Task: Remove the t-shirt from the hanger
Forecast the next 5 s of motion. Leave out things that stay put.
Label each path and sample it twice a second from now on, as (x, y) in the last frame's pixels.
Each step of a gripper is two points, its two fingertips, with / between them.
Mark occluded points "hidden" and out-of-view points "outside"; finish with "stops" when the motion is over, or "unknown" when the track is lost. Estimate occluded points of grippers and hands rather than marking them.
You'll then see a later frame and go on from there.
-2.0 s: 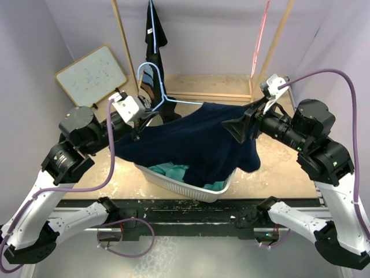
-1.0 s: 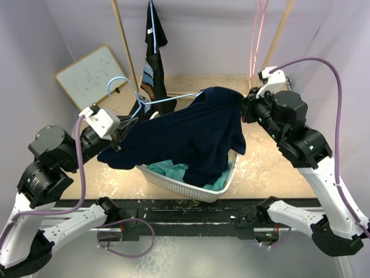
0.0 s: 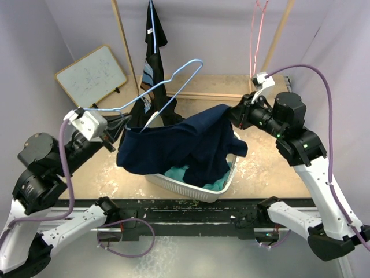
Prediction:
navy t-shirt: (184, 145) (182, 152) (180, 155) stops
light blue wire hanger: (145, 100) (173, 109) (188, 132) (195, 143) (194, 139) (210, 117) (239, 80) (242, 28) (239, 22) (233, 29) (236, 28)
robot's left gripper: (131, 113)/(131, 113) (165, 110)/(165, 110) (173, 138)/(173, 138) (181, 143)/(181, 143) (181, 136)/(181, 136) (176, 121)/(180, 129) (125, 117)/(142, 132) (126, 134)/(141, 142) (121, 135)/(137, 142) (122, 136)/(138, 143) (120, 137)/(136, 139)
robot's right gripper: (225, 111)/(227, 110) (240, 131)/(250, 122) (235, 118)/(244, 106) (211, 126)/(218, 117) (219, 134)/(221, 130) (221, 134)/(221, 134) (251, 90)/(251, 90) (247, 32)/(247, 32) (248, 26)/(248, 26) (229, 39)/(245, 39) (246, 100)/(268, 95)

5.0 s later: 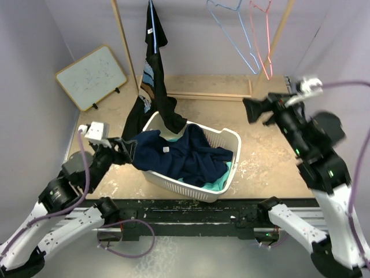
navy t-shirt: (180, 155) (180, 155) (180, 155) (182, 155) (187, 156) stops
robot's left gripper: (120, 137)/(136, 139) (134, 149)/(146, 150) (114, 161)/(131, 159) (133, 154)/(137, 154) (175, 141)/(175, 141) (175, 143)/(189, 148) (124, 124)/(146, 132) (110, 141)/(130, 145) (105, 143)/(125, 147) stops
robot's right gripper: (245, 96)/(267, 92) (251, 133)/(271, 125) (252, 140)/(272, 132) (250, 144)/(270, 135) (250, 146)/(270, 138) (249, 146)/(268, 139) (221, 118)/(235, 110) (155, 56)/(175, 49) (156, 46)/(174, 42) (150, 48)/(161, 46) (163, 47)/(163, 47)

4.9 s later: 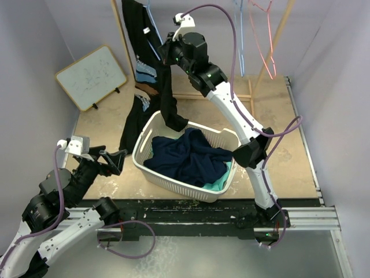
black printed t-shirt: (149, 78) (162, 78) (175, 78) (189, 69) (209, 62) (217, 73) (226, 80) (240, 89) (210, 117) (201, 140) (201, 153)
light blue wire hanger: (149, 28) (164, 31) (180, 35) (196, 29) (232, 27) (250, 40) (277, 51) (303, 57) (235, 71) (202, 96) (197, 116)
robot's left gripper: (106, 144)/(125, 148) (109, 144)/(130, 149) (119, 143)/(139, 151) (119, 132)/(139, 144) (123, 132)/(142, 145) (116, 129)/(134, 146) (117, 126)/(135, 144) (117, 126)/(135, 145) (94, 120)/(112, 142) (112, 101)/(132, 125) (135, 91)/(153, 120)
robot's right gripper: (160, 48)/(160, 48) (172, 41)/(172, 41) (191, 44)/(191, 44) (211, 66)/(211, 66) (255, 28)/(255, 28) (260, 82)/(260, 82) (297, 78)/(297, 78) (333, 95)/(333, 95) (240, 104)/(240, 104) (256, 100)/(256, 100) (228, 133)/(228, 133)

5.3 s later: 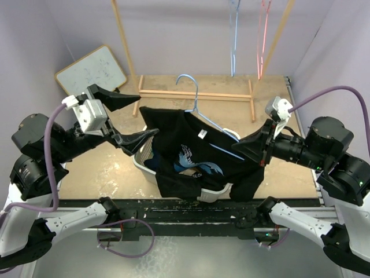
black printed t-shirt: (199, 155) (195, 165) (191, 160) (185, 152) (180, 149) (179, 150) (176, 155) (180, 161) (180, 160) (184, 158) (191, 158)
light blue wire hanger: (197, 123) (189, 141) (178, 133) (163, 121) (159, 119) (161, 117) (168, 114) (188, 132) (197, 135) (214, 125) (232, 99)
robot's left gripper: (142, 96)/(159, 126) (164, 105)/(175, 134) (183, 126)/(183, 126) (159, 112)/(159, 112) (155, 114)/(155, 114) (147, 120)/(147, 120) (164, 110)/(164, 110) (186, 127)/(186, 127) (192, 131)/(192, 131) (203, 96)/(211, 117) (140, 106)/(159, 128)
robot's right gripper: (231, 142)/(231, 142) (228, 151)/(228, 151) (223, 145)/(223, 145) (230, 130)/(244, 119) (231, 118)/(231, 118) (254, 106)/(254, 106) (235, 123)/(244, 118) (237, 133)/(245, 123) (227, 136)/(227, 136) (241, 128)/(241, 128) (260, 123)/(260, 123)

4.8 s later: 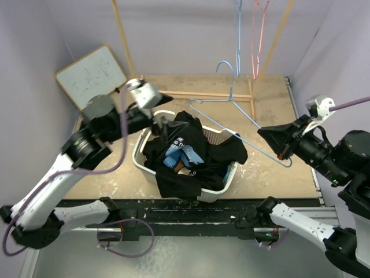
black printed t-shirt: (191, 158) (191, 158) (191, 158) (191, 158) (191, 158) (191, 158) (189, 154) (182, 136) (158, 124) (168, 109) (180, 110)
light blue wire hanger: (236, 115) (226, 69) (207, 39) (220, 25) (216, 27) stops
robot's left gripper: (172, 98)/(187, 121) (126, 126)/(145, 139) (128, 136)/(145, 148) (130, 137)/(147, 149) (131, 138)/(148, 150) (147, 139)/(159, 151) (176, 139)/(188, 149) (176, 110)/(176, 110) (146, 66)/(146, 66) (169, 45)/(169, 45) (178, 61)/(178, 61)
robot's right gripper: (258, 126)/(258, 126) (246, 83)/(246, 83) (210, 40)/(210, 40) (226, 24)/(226, 24) (214, 33)/(217, 33) (234, 84)/(252, 84) (254, 125)/(270, 124) (261, 131)/(276, 130) stops

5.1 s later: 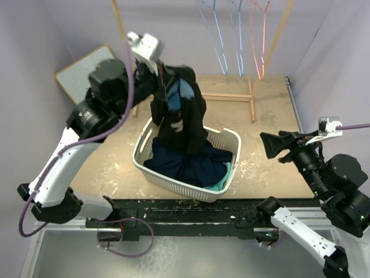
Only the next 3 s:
black printed t-shirt: (180, 111) (183, 146) (183, 155) stops
robot's left gripper: (180, 74)/(180, 74) (188, 140)/(188, 140) (188, 158)/(190, 159) (176, 132)/(193, 145) (113, 107)/(136, 107) (97, 131)/(120, 128) (104, 138)/(125, 136)
robot's right gripper: (262, 131)/(278, 129) (260, 131)/(276, 129) (259, 130)/(275, 129) (257, 130)/(274, 130) (237, 129)/(260, 131) (251, 120)/(272, 127) (256, 119)/(276, 125)

